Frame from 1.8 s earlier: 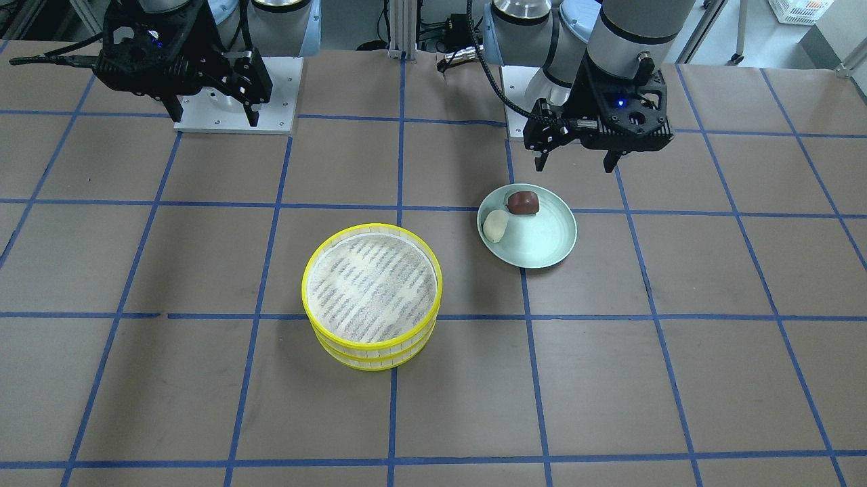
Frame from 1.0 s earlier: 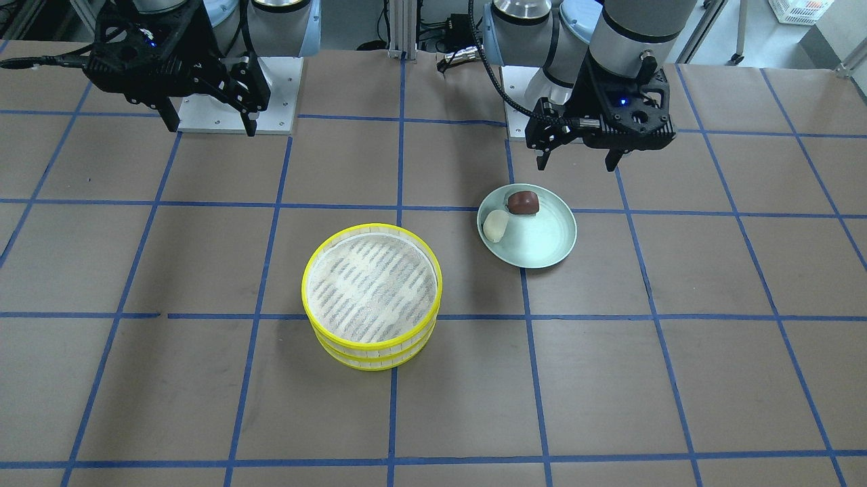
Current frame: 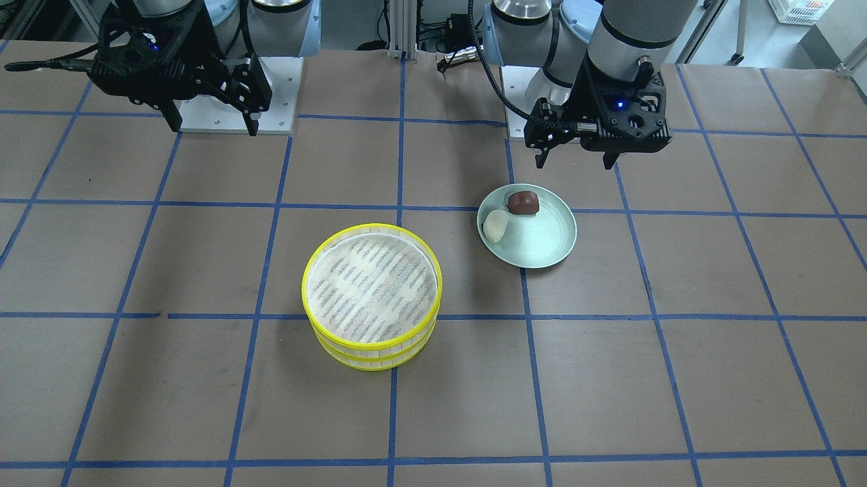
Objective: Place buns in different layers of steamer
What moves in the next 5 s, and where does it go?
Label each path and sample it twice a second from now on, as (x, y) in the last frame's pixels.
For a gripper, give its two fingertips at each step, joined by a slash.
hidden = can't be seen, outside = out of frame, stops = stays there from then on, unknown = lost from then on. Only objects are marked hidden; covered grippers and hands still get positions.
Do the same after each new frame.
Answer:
yellow-rimmed steamer layer: (371, 289) (371, 289) (371, 289) (371, 289) (369, 288) (330, 260) (292, 231) (261, 198) (231, 164) (227, 157) (227, 156)
white bun: (496, 226) (496, 226) (496, 226) (496, 226) (496, 226) (496, 226) (496, 226) hidden hidden hidden (442, 279)
robot's left gripper: (601, 166)/(540, 165) (586, 173)/(530, 170) (557, 188)/(508, 179) (540, 199)/(495, 190) (531, 214)/(490, 206) (525, 220)/(487, 213) (522, 227)/(485, 220) (510, 229)/(496, 227) (508, 237)/(505, 236) (509, 241)/(506, 241) (470, 268)/(468, 268)
robot's right gripper: (253, 136)/(183, 131) (253, 147)/(183, 143) (294, 254)/(233, 253) (318, 284)/(269, 285) (319, 286)/(287, 286) (298, 268)/(293, 268) (237, 231)/(232, 230) (153, 162)/(147, 161) (150, 146)/(144, 146) stops

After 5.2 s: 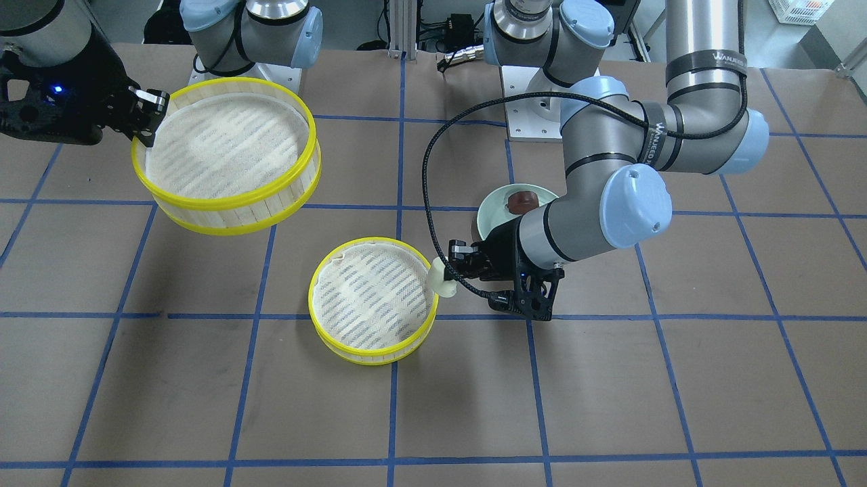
yellow-rimmed steamer layer: (228, 156) (228, 156) (228, 156) (228, 156) (232, 161) (305, 234) (354, 280) (363, 282) (371, 283) stops
white bun: (442, 279) (415, 289) (411, 299) (410, 308) (409, 316) (412, 314) (413, 313) hidden hidden hidden hidden
robot's left gripper: (449, 276)/(447, 275) (423, 291)/(421, 290) (405, 295)/(402, 294) (408, 293)/(386, 289) (461, 296)/(415, 291) (540, 281)/(491, 280) (564, 249)/(516, 248) (554, 226)/(509, 221) (549, 215)/(506, 212) stops
robot's right gripper: (151, 143)/(145, 143) (151, 143)/(145, 143) (151, 143)/(145, 143) (151, 144)/(145, 143) (157, 163)/(152, 162) (224, 244)/(218, 244) (305, 275)/(300, 275) (308, 277)/(303, 277) (305, 278)/(300, 279) (308, 284)/(303, 284) (308, 285)/(303, 285)

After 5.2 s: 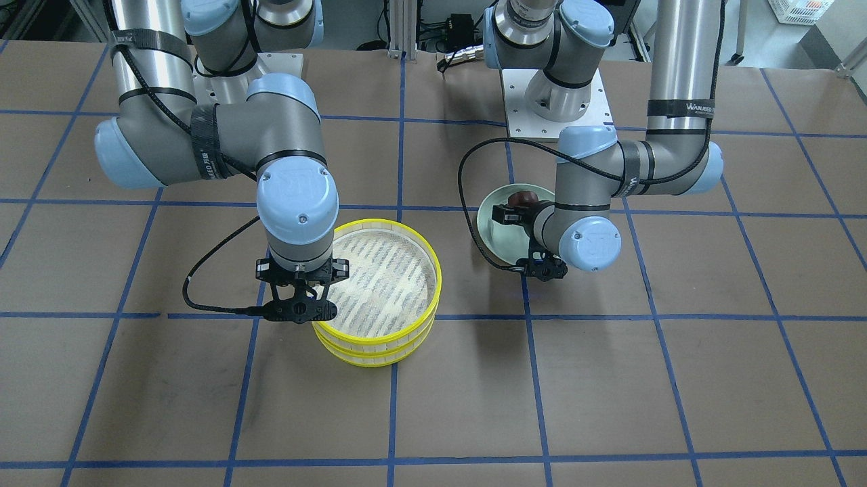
brown bun: (523, 203) (523, 203) (523, 207) (524, 214) (520, 222) (507, 231) (464, 248) (402, 262) (382, 277) (364, 294) (351, 305)
robot's left gripper: (544, 210)/(503, 207) (543, 206)/(503, 203) (533, 205)/(509, 202) (524, 211)/(520, 210) (531, 227)/(526, 227) (531, 232)/(527, 231) (469, 258)/(465, 257) (414, 265)/(410, 264) (397, 260)/(379, 255) (458, 266)/(404, 256) (558, 240)/(499, 243)
robot's right gripper: (308, 285)/(302, 285) (320, 278)/(278, 278) (304, 219)/(237, 215) (257, 146)/(186, 141) (247, 145)/(173, 140) (245, 154)/(169, 150) (244, 154)/(167, 150) (234, 159)/(156, 154) (188, 163)/(112, 153) stops

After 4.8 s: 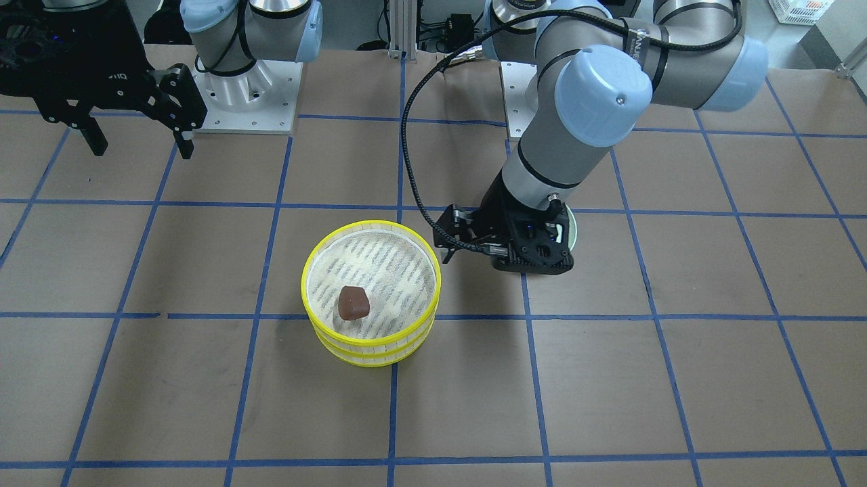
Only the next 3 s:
robot's left gripper: (515, 259)/(458, 257) (601, 211)/(541, 218) (619, 171)/(556, 178) (598, 156)/(534, 159) stops
robot's right gripper: (188, 160)/(109, 156) (193, 166)/(113, 162) (183, 184)/(100, 181) stops

